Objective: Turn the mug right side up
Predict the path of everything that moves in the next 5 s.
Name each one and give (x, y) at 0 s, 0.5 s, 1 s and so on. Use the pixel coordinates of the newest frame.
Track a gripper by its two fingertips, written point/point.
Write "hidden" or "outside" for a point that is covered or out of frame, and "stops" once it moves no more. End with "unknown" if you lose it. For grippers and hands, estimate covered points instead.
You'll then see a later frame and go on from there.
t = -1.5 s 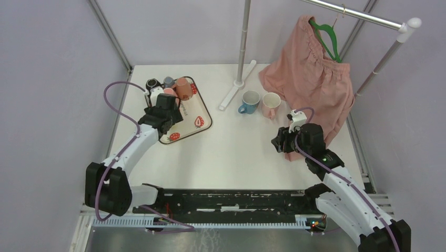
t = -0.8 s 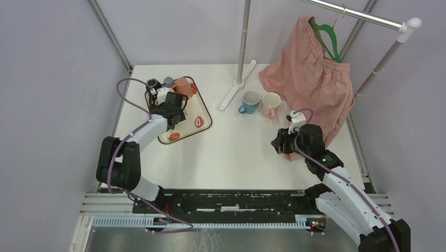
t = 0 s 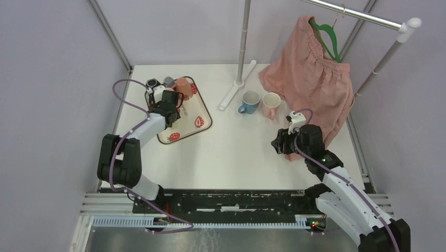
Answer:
yellow-green mug: hidden hidden hidden (180, 108) (193, 104) (218, 112) (232, 114) (244, 116) (247, 115) stops
robot's left gripper: (164, 119)/(172, 115) (168, 118)/(170, 117) (171, 118)/(173, 117) (176, 117)/(178, 116) (189, 112)/(191, 111) (216, 123)/(218, 123) (238, 127)/(239, 127) (242, 127)/(243, 127) (245, 126)/(245, 126) stops
robot's right gripper: (272, 142)/(280, 140) (272, 143)/(280, 140) (272, 142)/(281, 140) (272, 141)/(281, 139) (265, 138)/(273, 138) (255, 138)/(259, 137) (249, 137)/(250, 134) (249, 132)/(250, 131) (250, 129)/(249, 127) stops

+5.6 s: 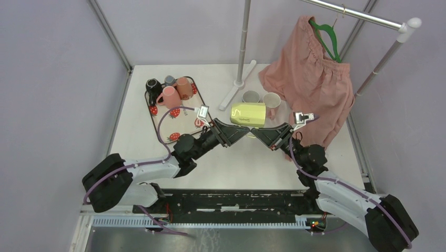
yellow-green mug: (248, 115) (248, 117) (250, 119) (256, 123) (261, 128) (268, 126) (274, 126) stops
robot's left gripper: (249, 128)/(250, 129) (242, 128)/(247, 130) (227, 131)/(236, 132) (207, 132)/(219, 132) (202, 133)/(214, 133) (201, 134)/(214, 134) (201, 136)/(214, 135) (201, 136)/(214, 135) (201, 136)/(214, 135) (193, 132)/(207, 131) (167, 117)/(184, 115)
robot's right gripper: (252, 129)/(252, 128) (254, 128)/(255, 128) (255, 130)/(255, 130) (259, 134)/(261, 134) (263, 137)/(265, 137) (269, 135)/(271, 135) (274, 133)/(276, 133) (275, 135)/(278, 135) (274, 134)/(278, 134) (275, 130)/(284, 129) (274, 127)/(284, 124)

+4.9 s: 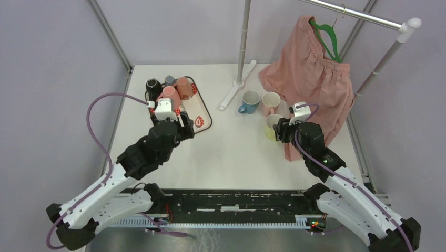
robot's left gripper: (174, 122)/(191, 120) (164, 113)/(180, 111) (147, 104)/(162, 101) (146, 100)/(159, 98) (143, 101)/(154, 98) (144, 99)/(154, 97) (147, 97)/(155, 95) (151, 97)/(157, 96) (153, 96)/(156, 95) (154, 97)/(157, 97) (156, 99)/(159, 99)
robot's right gripper: (274, 125)/(285, 122) (272, 131)/(283, 127) (268, 141)/(277, 136) (267, 149)/(276, 144) (266, 151)/(274, 146) (266, 153)/(274, 148) stops

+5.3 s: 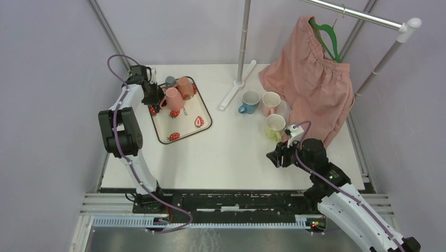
black mug: (155, 95) (156, 101) (156, 107) (164, 116) (172, 124) (174, 125) (177, 125) (181, 122) stops
robot's left gripper: (155, 104)/(158, 104) (153, 108)/(156, 108) (151, 111)/(154, 110) (150, 111)/(153, 110) (167, 115)/(170, 115) (170, 118)/(173, 118) (175, 115)/(178, 114) (183, 107)/(186, 108) (182, 110)/(185, 110) (179, 113)/(184, 114) (178, 114)/(183, 115)
robot's right gripper: (266, 155)/(274, 150) (266, 155)/(274, 151) (266, 157)/(273, 153) (265, 155)/(272, 152) (258, 152)/(265, 149) (258, 153)/(264, 150) stops

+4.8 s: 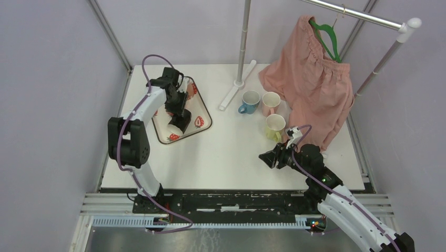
black mug: (179, 122) (180, 123) (183, 122) (195, 114) (206, 106) (210, 106) (212, 105) (212, 104) stops
robot's left gripper: (178, 114)/(183, 116) (179, 115)/(182, 115) (182, 113)/(184, 114) (187, 101)/(189, 102) (195, 101)/(197, 100) (202, 102)/(203, 101) stops
robot's right gripper: (259, 156)/(265, 153) (259, 156)/(265, 153) (260, 156)/(266, 153) (260, 154)/(266, 152) (257, 145)/(261, 144) (248, 140)/(251, 140) (223, 127)/(223, 130) (213, 113)/(212, 120) (209, 113)/(208, 120) stops

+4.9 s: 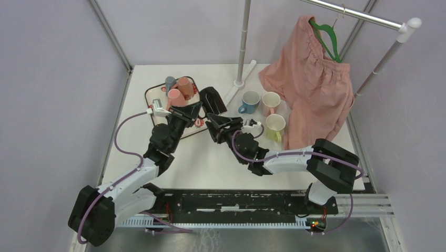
black mug: (213, 102) (214, 101) (215, 100) (213, 99) (211, 97) (207, 96) (205, 96) (201, 94) (197, 98) (193, 102) (190, 103)
robot's left gripper: (200, 102)/(201, 101) (202, 101)/(203, 100) (203, 101)/(204, 100) (204, 103)/(205, 102) (206, 106)/(206, 105) (205, 106)/(206, 106) (204, 107)/(205, 107) (202, 108)/(202, 107) (202, 109)/(203, 109) (205, 116)/(207, 114) (201, 119)/(204, 117)
robot's right gripper: (209, 113)/(207, 120) (208, 110)/(206, 117) (206, 110)/(204, 116) (207, 112)/(205, 118) (213, 108)/(211, 114) (213, 109)/(213, 110) (213, 108)/(213, 109) (212, 105)/(212, 106) (213, 99)/(213, 100) (207, 99)/(207, 99) (208, 109)/(208, 109)

